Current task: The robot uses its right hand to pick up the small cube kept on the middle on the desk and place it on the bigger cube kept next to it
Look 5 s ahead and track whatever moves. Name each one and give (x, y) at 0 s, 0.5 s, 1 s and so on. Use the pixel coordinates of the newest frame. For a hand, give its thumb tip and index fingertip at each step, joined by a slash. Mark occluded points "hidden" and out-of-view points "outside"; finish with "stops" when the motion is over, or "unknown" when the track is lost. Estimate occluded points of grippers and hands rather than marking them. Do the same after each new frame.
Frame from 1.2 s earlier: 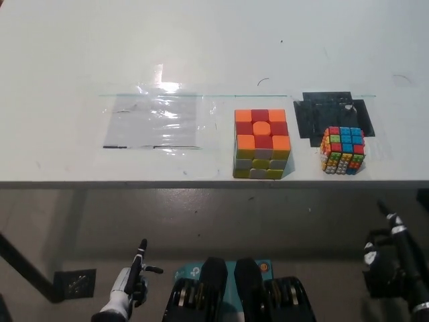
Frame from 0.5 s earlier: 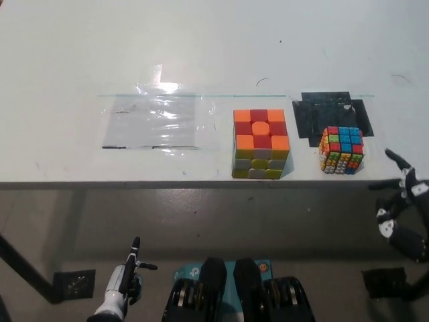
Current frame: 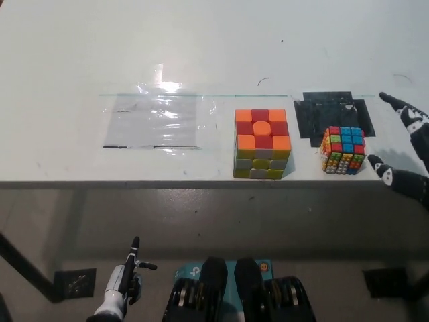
small multicoloured puzzle cube: (343, 150) (343, 150) (344, 149) (351, 146) (351, 146) (341, 151) (340, 151) (345, 127) (333, 82) (295, 73) (280, 90)
left robot hand: (157, 268)/(137, 237) (156, 268)/(137, 237) (157, 263)/(138, 232) (157, 255)/(138, 225) (156, 247)/(137, 217) (156, 244)/(137, 214) (156, 244)/(137, 214) (155, 247)/(136, 217) (153, 254)/(135, 223) stops
right robot hand: (369, 156)/(380, 94) (349, 165)/(356, 93) (324, 151)/(329, 94) (326, 151)/(333, 103) (326, 148)/(335, 103) (315, 144)/(325, 119) (312, 143)/(323, 128) (320, 124)/(326, 107) (303, 78)/(308, 66) (261, 66)/(268, 61) (245, 82)/(253, 81)

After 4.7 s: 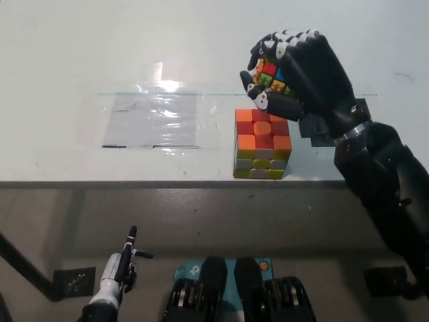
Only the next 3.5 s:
small multicoloured puzzle cube: (278, 80) (281, 97) (275, 123) (274, 123) (272, 123) (260, 122) (261, 121) (264, 121)
left robot hand: (153, 257)/(134, 226) (153, 255)/(134, 224) (154, 246)/(136, 215) (154, 247)/(136, 216) (155, 248)/(137, 218) (156, 250)/(139, 219) (155, 253)/(138, 221) (153, 259)/(136, 227)
right robot hand: (243, 72)/(249, 69) (247, 89)/(255, 89) (244, 115)/(252, 116) (243, 114)/(250, 115) (241, 119)/(248, 108) (227, 144)/(234, 71) (234, 142)/(237, 74) (254, 154)/(257, 79)

